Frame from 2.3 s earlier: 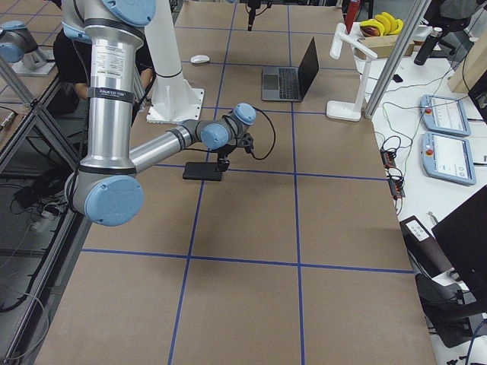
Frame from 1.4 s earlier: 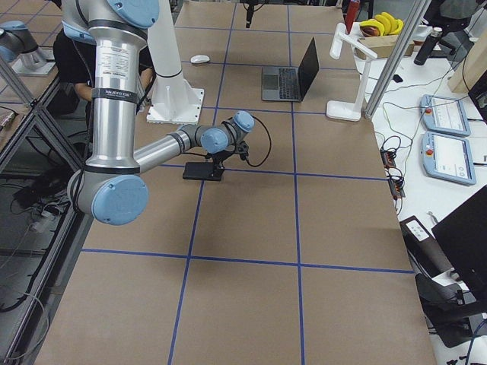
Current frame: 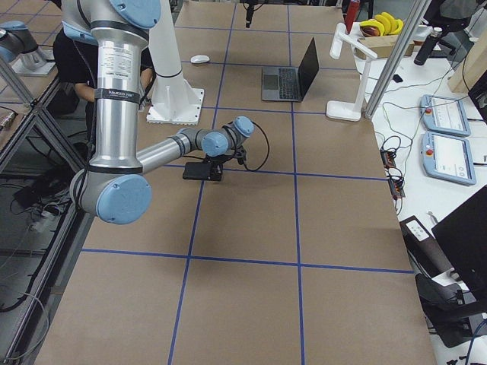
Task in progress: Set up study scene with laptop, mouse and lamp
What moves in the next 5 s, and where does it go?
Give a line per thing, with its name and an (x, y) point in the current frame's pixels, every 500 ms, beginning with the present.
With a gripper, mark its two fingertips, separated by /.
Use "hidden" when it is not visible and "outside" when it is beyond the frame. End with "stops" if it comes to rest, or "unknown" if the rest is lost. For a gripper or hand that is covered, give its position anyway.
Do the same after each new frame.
black mouse pad: (202, 171) (202, 171) (202, 171) (202, 171) (202, 170) (201, 170) (202, 170) (205, 170) (215, 164) (228, 154) (247, 139)
robot's right gripper: (204, 165)/(207, 180) (202, 170)/(204, 182) (201, 172)/(203, 183) (201, 171)/(203, 182) (200, 172)/(202, 181) (200, 175)/(200, 178) (199, 175)/(199, 176) (202, 174)/(202, 174) (210, 168)/(210, 169) (225, 149)/(225, 149) (246, 129)/(246, 129)

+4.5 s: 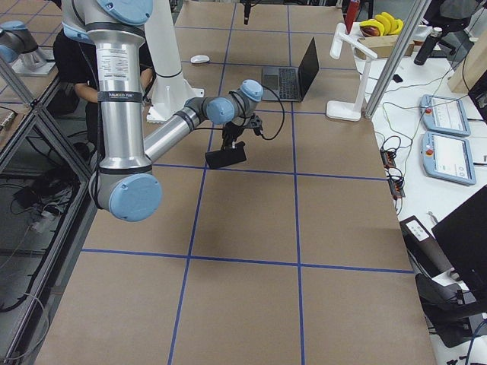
black mouse pad: (226, 156) (245, 141) (264, 125) (278, 111) (280, 97) (281, 88) (278, 106) (275, 123) (272, 138) stops
robot's left gripper: (245, 22)/(244, 25) (241, 20)/(242, 24) (238, 23)/(239, 28) (235, 26)/(236, 32) (226, 33)/(228, 39) (217, 37)/(219, 43) (212, 39)/(212, 46) (209, 43)/(209, 50) (209, 46)/(210, 54) (209, 48)/(210, 56) (205, 51)/(206, 60)
robot's right gripper: (223, 151)/(223, 151) (244, 130)/(244, 131) (266, 117)/(266, 118) (278, 95)/(278, 95) (279, 81)/(279, 81) (279, 77)/(279, 77) (278, 72)/(283, 82) (281, 78)/(291, 91) (279, 88)/(290, 102) stops

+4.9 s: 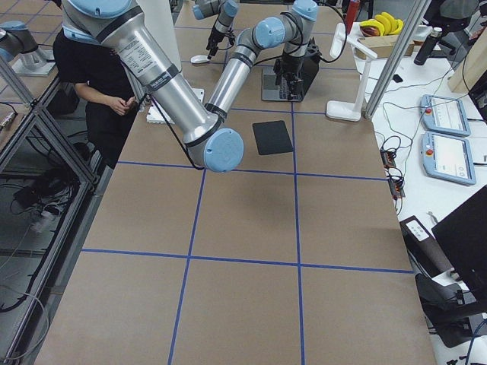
robot's left gripper: (206, 51)/(207, 59) (204, 52)/(204, 60) (202, 52)/(202, 60) (202, 53)/(203, 61) (200, 55)/(201, 62) stops

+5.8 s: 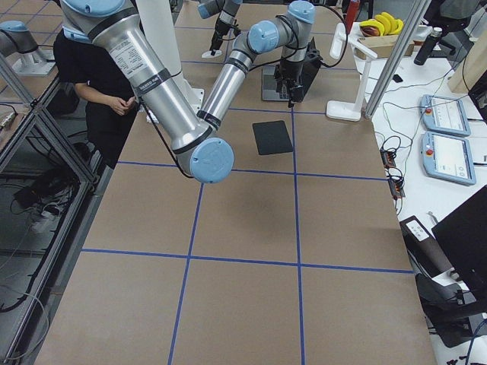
white computer mouse: (212, 54) hidden hidden hidden (269, 96) (268, 107) (269, 114) (271, 118) (272, 121) stops
robot's left gripper: (208, 52)/(210, 56) (225, 55)/(226, 58) (239, 61)/(239, 64) (256, 74)/(256, 78) (267, 89)/(268, 93) (267, 104)/(268, 110) (269, 110)/(271, 117) (272, 114)/(273, 121) (271, 117)/(272, 123) (270, 115)/(272, 124) (268, 109)/(268, 119)
robot's right gripper: (278, 93)/(290, 107) (281, 100)/(291, 114) (281, 106)/(291, 121) (280, 113)/(288, 129) (279, 122)/(286, 139) (281, 125)/(288, 142) (283, 124)/(288, 142) (283, 124)/(289, 141) (283, 124)/(289, 142) (285, 124)/(291, 142) (290, 127)/(294, 147)

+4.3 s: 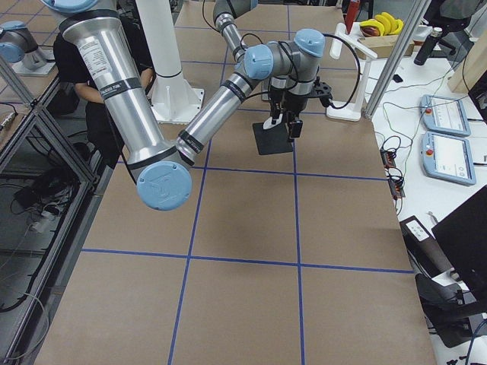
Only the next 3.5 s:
robot's left gripper: (271, 117)/(272, 124) (269, 114)/(270, 123) (266, 92)/(264, 101) (271, 65)/(268, 73) (279, 39)/(275, 46) (281, 12)/(277, 19) (275, 0)/(272, 6) (266, 2)/(262, 7)
robot's right gripper: (284, 124)/(290, 142) (289, 123)/(294, 142) (288, 141)/(290, 161) (290, 163)/(292, 184) (301, 202)/(306, 227) (303, 211)/(308, 236) (295, 210)/(299, 235) (293, 210)/(297, 236)

